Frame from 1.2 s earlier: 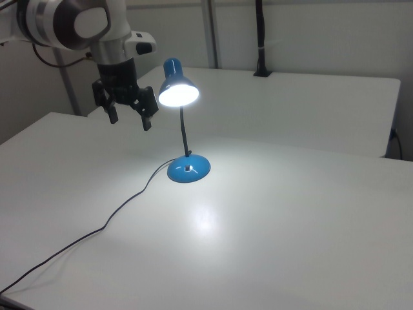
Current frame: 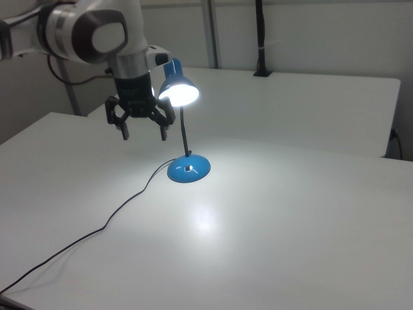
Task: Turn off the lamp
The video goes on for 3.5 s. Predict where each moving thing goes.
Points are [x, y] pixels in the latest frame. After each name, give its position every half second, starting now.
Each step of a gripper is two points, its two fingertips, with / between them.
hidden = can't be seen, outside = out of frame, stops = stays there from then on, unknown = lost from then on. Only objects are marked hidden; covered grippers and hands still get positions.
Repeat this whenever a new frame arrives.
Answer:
gripper: [164, 138]/[130, 138] [190, 152]/[170, 151] [187, 162]/[187, 162] [191, 167]/[190, 167] [189, 169]/[189, 169] [188, 168]/[188, 168] [187, 170]/[187, 170] [168, 176]/[163, 175]

